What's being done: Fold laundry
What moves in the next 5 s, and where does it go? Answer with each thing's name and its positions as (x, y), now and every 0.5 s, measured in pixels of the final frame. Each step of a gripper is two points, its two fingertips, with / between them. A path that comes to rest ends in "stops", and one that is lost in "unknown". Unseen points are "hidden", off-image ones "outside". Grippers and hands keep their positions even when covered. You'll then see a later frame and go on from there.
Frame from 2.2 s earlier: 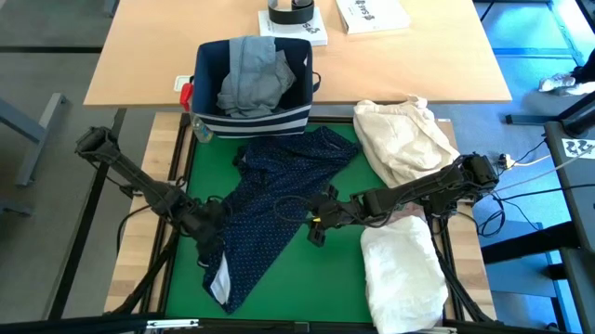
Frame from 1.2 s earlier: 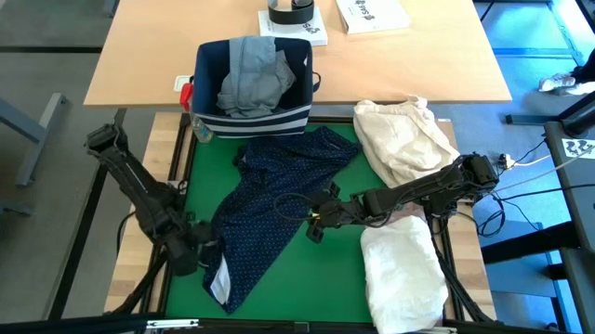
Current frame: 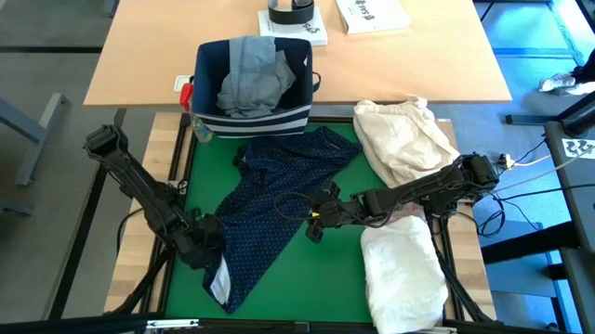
navy dotted shirt: (271, 204) (269, 205) (261, 210) (257, 212) (257, 213) (259, 218) (266, 229) (266, 229) (269, 225) stops
robot's left gripper: (210, 240)/(211, 246) (195, 256)/(195, 256) (169, 250)/(169, 251) (150, 249)/(145, 256) (224, 251)/(224, 259) (233, 282)/(233, 289) (232, 280)/(231, 286) (253, 198)/(257, 202) (251, 178)/(256, 183) (247, 154)/(251, 160) (259, 157)/(262, 163)
robot's right gripper: (299, 214)/(304, 203) (299, 214)/(304, 203) (299, 214)/(304, 203) (299, 214)/(304, 203) (286, 217)/(292, 207) (287, 217)/(291, 207) (304, 226)/(307, 215) (324, 177)/(330, 167) (324, 164)/(330, 156) (328, 142)/(336, 136) (310, 163)/(314, 155)

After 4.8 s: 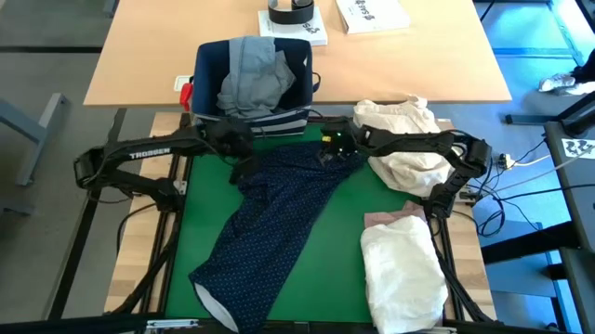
robot's left gripper: (256, 149)/(259, 155) (262, 167)/(265, 174) (263, 174)/(266, 181) (263, 173)/(266, 180) (259, 168)/(260, 175) (255, 176)/(256, 184) (250, 171)/(250, 171) (237, 162)/(237, 163) (244, 165)/(246, 172) (244, 177)/(247, 183) (239, 178)/(240, 178)
robot's right gripper: (314, 148)/(321, 141) (320, 169)/(324, 160) (324, 145)/(325, 145) (330, 137)/(332, 135) (322, 145)/(328, 138) (312, 158)/(317, 149) (312, 161)/(317, 152) (311, 162)/(316, 154) (309, 169)/(313, 160) (303, 173)/(307, 163) (303, 173)/(307, 163)

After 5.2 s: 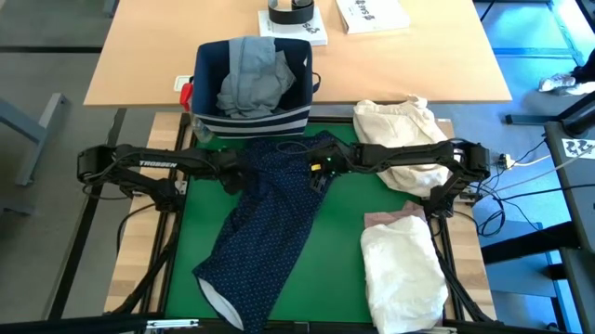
navy dotted shirt: (269, 218) (269, 218) (269, 218) (269, 218) (269, 221) (268, 230) (266, 236) stops
robot's left gripper: (227, 169)/(228, 169) (224, 168)/(227, 173) (247, 179)/(252, 186) (228, 221)/(231, 228) (226, 241)/(228, 248) (216, 253)/(218, 260) (230, 212)/(235, 217) (225, 188)/(237, 189) (234, 184)/(244, 184) (243, 180)/(247, 180) (261, 162)/(261, 162)
robot's right gripper: (303, 173)/(307, 164) (303, 174)/(307, 165) (298, 179)/(302, 170) (290, 214)/(293, 204) (294, 220)/(298, 210) (292, 247)/(294, 237) (299, 209)/(299, 197) (312, 179)/(312, 168) stops

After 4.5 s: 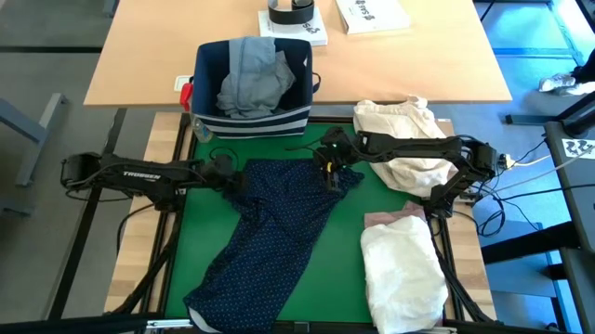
robot's left gripper: (243, 180)/(247, 180) (261, 162)/(261, 162) (290, 181)/(290, 181) (304, 212)/(305, 214) (300, 203)/(302, 208) (294, 190)/(296, 196) (287, 188)/(289, 194) (287, 184)/(290, 190) (278, 178)/(282, 185) (271, 188)/(274, 196) (243, 188)/(245, 198)
robot's right gripper: (312, 178)/(311, 167) (312, 178)/(311, 167) (312, 177)/(312, 166) (311, 179)/(311, 168) (311, 179)/(311, 168) (311, 179)/(310, 168) (309, 177)/(308, 167) (292, 173)/(293, 163) (294, 192)/(295, 182) (286, 175)/(288, 165) (275, 164)/(278, 153)

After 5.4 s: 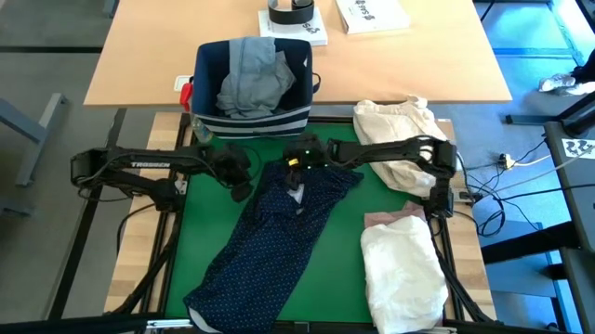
navy dotted shirt: (270, 239) (270, 239) (271, 239) (278, 231) (284, 222) (289, 215) stops
robot's left gripper: (250, 181)/(254, 189) (244, 184)/(248, 192) (245, 184)/(248, 192) (253, 183)/(255, 190) (258, 190)/(259, 198) (258, 190)/(260, 198) (266, 182)/(265, 192) (261, 216)/(256, 227) (217, 253)/(210, 264) (197, 266)/(188, 277) (204, 261)/(196, 273)
robot's right gripper: (276, 170)/(279, 160) (272, 173)/(277, 165) (293, 181)/(298, 172) (301, 181)/(306, 172) (329, 187)/(334, 179) (345, 149)/(351, 141) (307, 172)/(311, 162) (295, 245)/(296, 233) (275, 306)/(276, 284) (257, 314)/(264, 295) (259, 310)/(263, 291)

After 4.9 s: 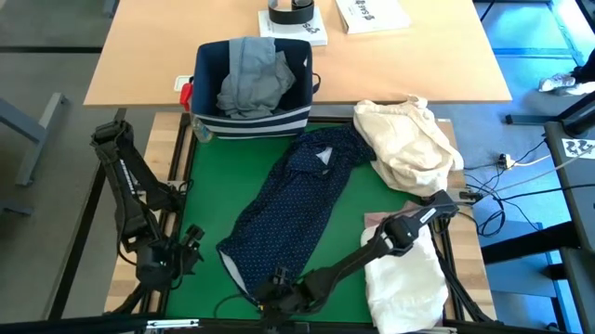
navy dotted shirt: (290, 212) (290, 212) (291, 212) (291, 212) (290, 212) (286, 213) (277, 227) (288, 209) (295, 200) (298, 193) (301, 185)
robot's left gripper: (203, 262)/(195, 274) (214, 257)/(207, 269) (234, 259)/(228, 271) (236, 260)/(229, 270) (229, 267)/(228, 268) (218, 274)/(218, 274) (201, 291)/(201, 292) (227, 256)/(226, 257) (257, 196)/(256, 197) (278, 158)/(278, 158) (294, 144)/(294, 144)
robot's right gripper: (257, 310)/(261, 291) (271, 301)/(272, 287) (271, 296)/(271, 294) (270, 296)/(270, 294) (273, 289)/(273, 288) (271, 289)/(271, 288) (260, 318)/(260, 317) (282, 276)/(282, 275) (311, 214)/(311, 214) (330, 168)/(330, 167) (340, 162)/(340, 162)

